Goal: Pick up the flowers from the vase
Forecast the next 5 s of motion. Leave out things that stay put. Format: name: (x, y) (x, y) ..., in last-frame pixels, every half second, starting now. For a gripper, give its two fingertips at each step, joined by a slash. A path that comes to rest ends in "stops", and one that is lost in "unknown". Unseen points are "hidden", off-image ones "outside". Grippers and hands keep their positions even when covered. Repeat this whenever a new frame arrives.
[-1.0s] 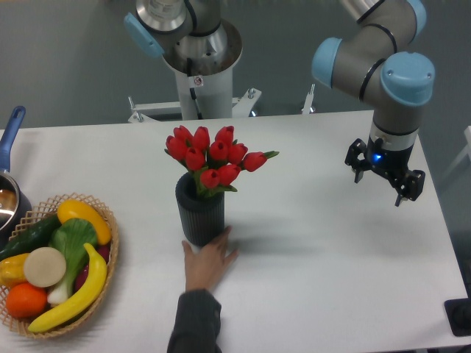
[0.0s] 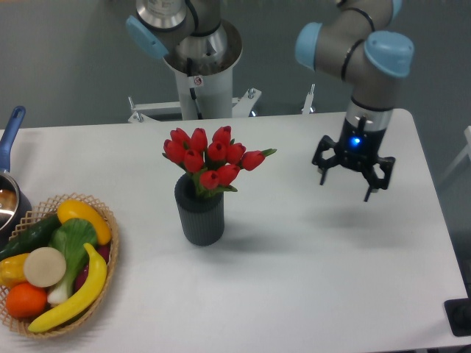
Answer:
red tulip bouquet: (212, 163) (212, 163) (212, 163) (212, 163) (212, 163) (212, 163) (212, 163) (211, 163) (217, 160) (235, 148) (260, 133)
gripper: (365, 197)/(324, 183) (313, 198)/(276, 179) (274, 195)/(239, 173) (250, 189)/(215, 164) (236, 184)/(202, 159) (219, 187)/(186, 159) (212, 193)/(188, 171) (203, 187)/(199, 184) (208, 180)/(204, 176) (222, 170)/(217, 166) (239, 159)/(234, 154)

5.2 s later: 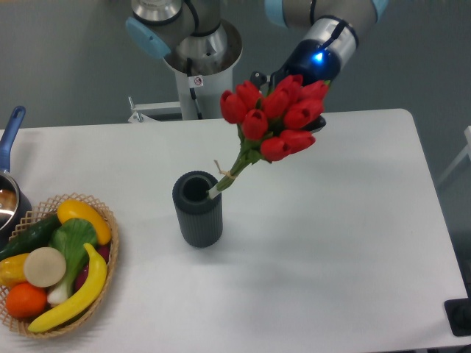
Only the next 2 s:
red tulip bouquet: (271, 126) (300, 112) (349, 120) (373, 158) (366, 211)
gripper: (257, 151)/(250, 147) (277, 139)/(270, 134) (325, 143)/(318, 139) (391, 168)/(383, 167) (376, 211)/(366, 209)

